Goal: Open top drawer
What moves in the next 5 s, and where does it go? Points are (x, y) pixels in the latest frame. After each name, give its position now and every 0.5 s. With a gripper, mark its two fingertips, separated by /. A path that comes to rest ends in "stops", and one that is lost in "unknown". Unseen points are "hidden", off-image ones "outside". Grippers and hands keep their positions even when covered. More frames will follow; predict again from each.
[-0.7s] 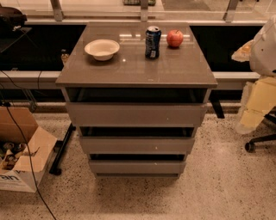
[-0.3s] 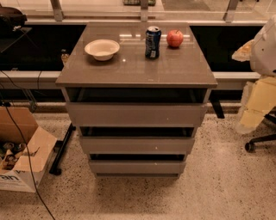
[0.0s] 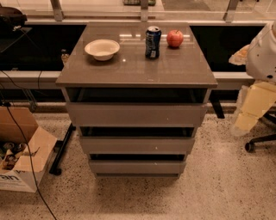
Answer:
robot gripper with yellow fingers: (236, 132)/(230, 61) (219, 138)/(220, 76) (208, 140)/(212, 85) (199, 140)/(205, 91) (186, 141)/(199, 96) (178, 136)/(194, 96) (169, 132)/(189, 97) (164, 128)/(182, 97) (163, 126)/(177, 99) (165, 121)/(174, 104) (167, 119)/(170, 108)

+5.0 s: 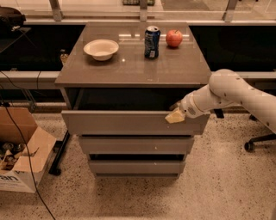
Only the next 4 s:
gray drawer: (136, 113) (136, 114) (136, 114) (136, 116) (136, 120) (136, 123) (136, 124) (136, 125) (136, 128)
robot gripper with yellow fingers: (167, 119)/(170, 108) (164, 123)/(169, 109) (161, 134)/(168, 108) (165, 135)/(168, 117) (169, 134)/(169, 126) (171, 139)/(169, 131) (172, 147)/(173, 128) (175, 156)/(178, 127) (179, 163)/(184, 136)

